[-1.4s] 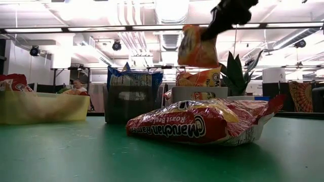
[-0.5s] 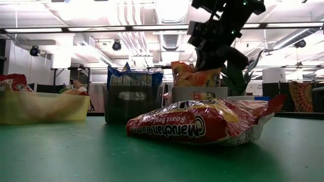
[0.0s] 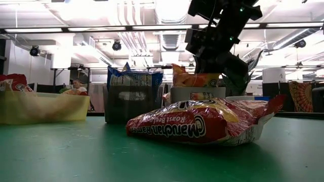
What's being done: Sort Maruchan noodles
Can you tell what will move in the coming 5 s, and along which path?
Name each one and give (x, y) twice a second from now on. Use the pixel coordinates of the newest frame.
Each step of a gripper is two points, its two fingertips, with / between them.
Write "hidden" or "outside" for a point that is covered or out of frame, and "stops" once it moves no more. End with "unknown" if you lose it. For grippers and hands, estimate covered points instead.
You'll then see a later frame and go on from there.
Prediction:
robot's left gripper: outside outside outside outside outside outside outside (173, 18)/(176, 2) (173, 76)/(185, 66) (176, 106)/(194, 97) (177, 118)/(194, 106)
robot's right gripper: (196, 95)/(196, 95) (199, 79)/(199, 79) (200, 77)/(200, 77) (201, 80)/(199, 77) (201, 65)/(198, 64) (213, 31)/(209, 36) (230, 5)/(221, 12) outside outside/(235, 3) outside/(240, 4) outside/(240, 5)

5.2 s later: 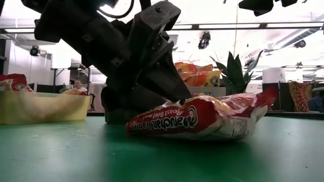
red roast beef ramen packet: (202, 117) (198, 93) (170, 48) (96, 46) (59, 75) (53, 84) (52, 88) (52, 88) (51, 94) (50, 96) (51, 97)
robot's left gripper: (177, 118)/(191, 108) (186, 106)/(187, 105) (172, 21)/(172, 21) (94, 35)/(94, 35) (61, 65)/(61, 65) (55, 78)/(56, 78) (59, 69)/(62, 71) (67, 60)/(69, 60) (51, 84)/(51, 84) (52, 85)/(52, 85) (63, 85)/(63, 85)

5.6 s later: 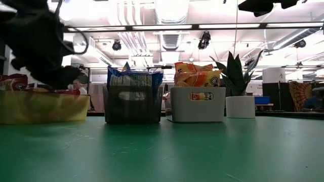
robot's left gripper: (66, 94)/(66, 94) (61, 94)/(61, 94) (68, 93)/(68, 93) (72, 89)/(72, 89) (71, 96)/(71, 96) (79, 86)/(79, 86) (75, 98)/(75, 98) (74, 77)/(74, 77) (50, 82)/(50, 82) (44, 86)/(44, 86) (45, 86)/(45, 86)

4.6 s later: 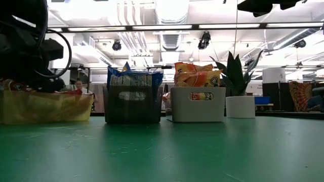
robot's left gripper: (44, 88)/(44, 88) (48, 79)/(48, 79) (95, 28)/(95, 28) outside (107, 23)/(107, 23) (91, 40)/(91, 40) (80, 51)/(80, 51) (84, 59)/(84, 59) stops
robot's right gripper: outside/(238, 7) outside/(238, 7) outside/(243, 5) outside/(253, 2) outside (274, 2)/(264, 7) (271, 27)/(262, 31) (258, 41)/(256, 43) (256, 54)/(256, 55) (253, 49)/(253, 50) (250, 49)/(248, 50)

